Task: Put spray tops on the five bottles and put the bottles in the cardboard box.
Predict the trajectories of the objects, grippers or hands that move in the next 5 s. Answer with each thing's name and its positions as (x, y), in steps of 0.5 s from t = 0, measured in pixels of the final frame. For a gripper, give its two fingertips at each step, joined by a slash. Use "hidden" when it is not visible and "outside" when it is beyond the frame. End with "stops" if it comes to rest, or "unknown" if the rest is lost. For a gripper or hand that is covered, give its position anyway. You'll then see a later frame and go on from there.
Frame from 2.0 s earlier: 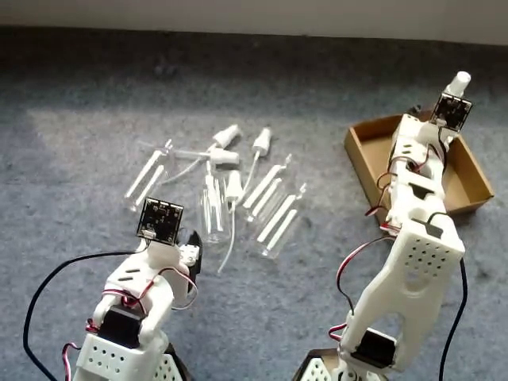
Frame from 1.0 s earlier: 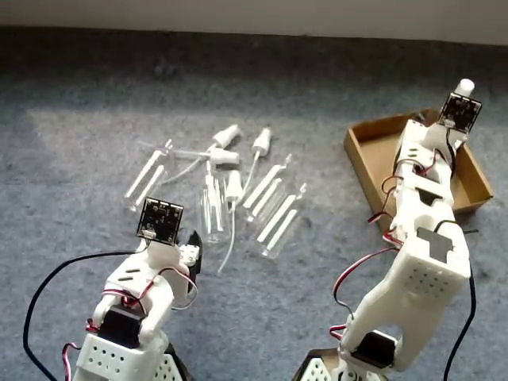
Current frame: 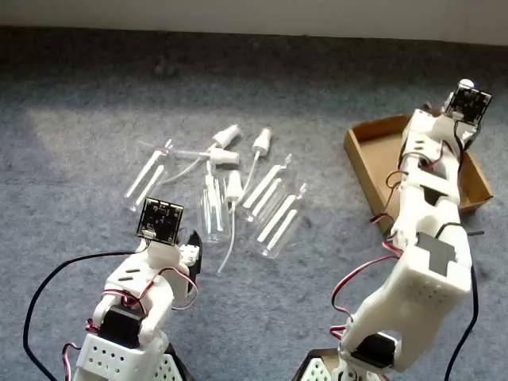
clear plastic bottle: (282, 224) (282, 224) (282, 224) (282, 224) (282, 224) (282, 224) (282, 224) (282, 224) (283, 227) (289, 243) (296, 254)
left gripper: (186, 229)/(195, 231) (186, 229)/(195, 231) (186, 229)/(195, 231) (175, 227)/(184, 228) (144, 223)/(153, 223) (143, 223)/(152, 223) (143, 223)/(152, 223) (143, 223)/(153, 223) (147, 223)/(157, 223) (153, 223)/(163, 224) (153, 223)/(163, 224)
right gripper: (425, 104)/(473, 127) (426, 97)/(480, 120) (440, 80)/(494, 108) (412, 87)/(470, 104) (327, 144)/(386, 140) (291, 181)/(346, 165) (278, 206)/(329, 194) (273, 205)/(323, 195) (270, 196)/(320, 195) (277, 221)/(323, 220) (287, 229)/(332, 231)

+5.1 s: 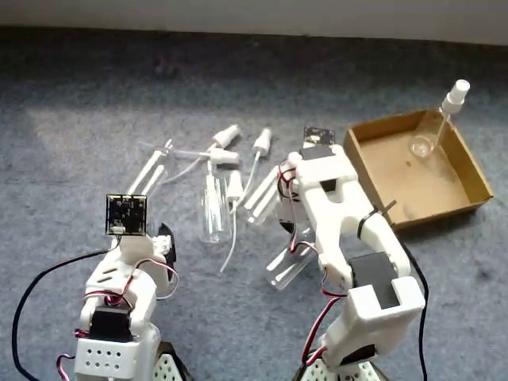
clear plastic bottle: (298, 256) (300, 257) (304, 255) (310, 252) (312, 252) (310, 252) (305, 253) (302, 253) (300, 253) hidden (315, 181)
right gripper: (289, 230)/(333, 233) (289, 231)/(333, 229) (289, 234)/(330, 222) (290, 235)/(326, 212) (290, 224)/(330, 203) (287, 216)/(334, 202) (283, 236)/(327, 221) (280, 250)/(320, 235) (280, 251)/(313, 234) (288, 214)/(324, 198) (293, 192)/(331, 176)

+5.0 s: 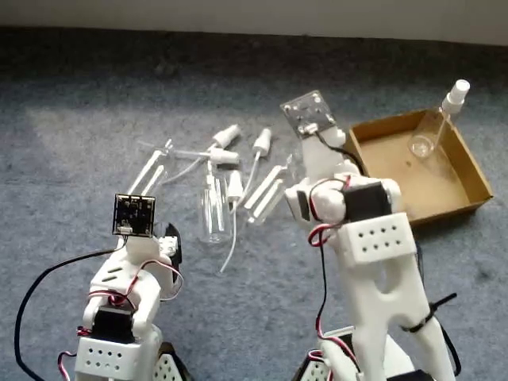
clear plastic bottle: (314, 181) (319, 182) (321, 181) (317, 185) (321, 187) (330, 188) (333, 183) stops
left gripper: (160, 223)/(170, 224) (161, 223)/(171, 224) (143, 220)/(153, 221) (133, 200)/(143, 201) (156, 171)/(167, 174) (196, 144)/(209, 149) (235, 134)/(261, 145) (247, 137)/(274, 148) (247, 143)/(270, 152) (250, 146)/(266, 152) (252, 143)/(266, 148)
right gripper: (293, 192)/(330, 176) (300, 193)/(336, 179) (298, 184)/(338, 179) (294, 183)/(335, 182) (298, 182)/(339, 182) (307, 178)/(348, 181) (308, 170)/(353, 175) stops

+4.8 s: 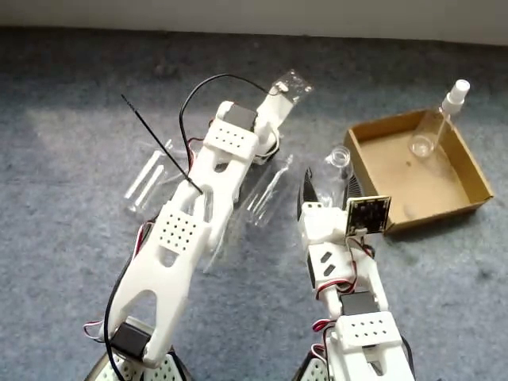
clear plastic bottle: (334, 181) (334, 181) (330, 182) (324, 183) (321, 184) (317, 185) (316, 185) (316, 185) (311, 185) (302, 186) (293, 187)
white spray top with tube: (248, 164) hidden hidden hidden (230, 60) (175, 54) (149, 89) (138, 140) (147, 147) (171, 124) (195, 101)
white spray top with tube: (223, 213) (224, 213) (228, 212) (233, 212) stops
left gripper: (250, 147)/(264, 152) (255, 134)/(269, 141) (259, 106)/(275, 113) (263, 67)/(282, 74) (229, 25)/(251, 32) (161, 6)/(190, 10) (144, 32)/(175, 37) (134, 84)/(165, 91) (144, 97)/(175, 104) (166, 83)/(198, 89) (188, 69)/(222, 74)
right gripper: (309, 167)/(353, 175) (309, 167)/(353, 175) (305, 168)/(350, 174) (300, 169)/(344, 173) (296, 170)/(341, 172) (291, 171)/(337, 172) (291, 171)/(336, 172) (291, 171)/(336, 172) (285, 173)/(330, 172) (276, 176)/(321, 172) (268, 179)/(311, 172)

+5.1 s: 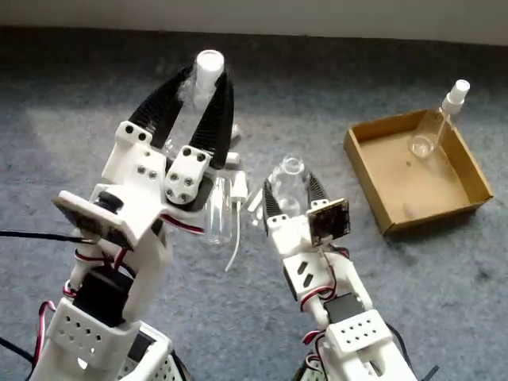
clear plastic bottle: (291, 187) (279, 191) (267, 195) (263, 197) (266, 195) (268, 194) (272, 195) (278, 195) (281, 198) stops
white spray top with tube: (199, 96) (215, 105) (231, 113) (249, 124) (257, 129) (256, 129) (269, 125) (277, 128) (279, 135) (257, 130) (237, 125)
left gripper: (193, 66)/(226, 71) (209, 76)/(243, 83) (226, 86)/(259, 96) (244, 99)/(277, 109) (252, 104)/(284, 115) (252, 104)/(283, 115) (266, 99)/(296, 109) (274, 102)/(303, 113) (276, 111)/(303, 120) (254, 107)/(279, 115) (233, 102)/(260, 108)
right gripper: (266, 179)/(310, 171) (253, 187)/(295, 173) (241, 195)/(280, 175) (236, 198)/(275, 176) (239, 196)/(278, 174) (241, 194)/(281, 173) (246, 194)/(287, 174) (252, 193)/(294, 173) (256, 194)/(297, 176) stops

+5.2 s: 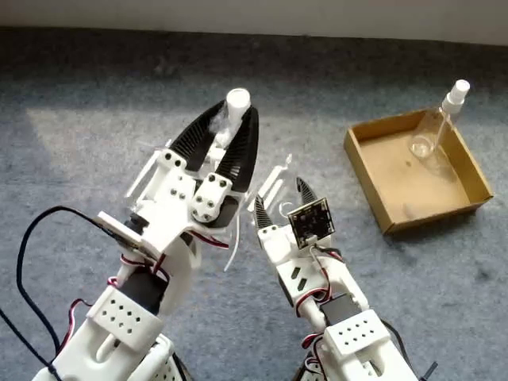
clear plastic bottle: (282, 198) (288, 198) (291, 207) (287, 207) (286, 208) (283, 210) (281, 212) (283, 208) (315, 197) (323, 197) (325, 200)
white spray top with tube: (232, 123) (219, 138) (216, 149) (216, 149) (216, 149) (218, 151) (220, 152) (221, 152) (221, 152) (220, 148) (218, 143)
left gripper: (226, 100)/(255, 107) (211, 117)/(240, 122) (209, 129)/(237, 136) (209, 129)/(237, 136) (209, 129)/(237, 136) (211, 131)/(238, 136) (214, 133)/(239, 137) (214, 133)/(240, 137) (214, 133)/(240, 137) (214, 127)/(240, 133) (213, 121)/(240, 128)
right gripper: (257, 195)/(298, 177) (264, 194)/(305, 178) (266, 206)/(306, 190) (264, 207)/(298, 192) (264, 207)/(296, 192) (262, 208)/(289, 196) (261, 210)/(283, 199) (262, 206)/(285, 196) (293, 186)/(321, 178) (302, 183)/(331, 175) (304, 184)/(332, 175)

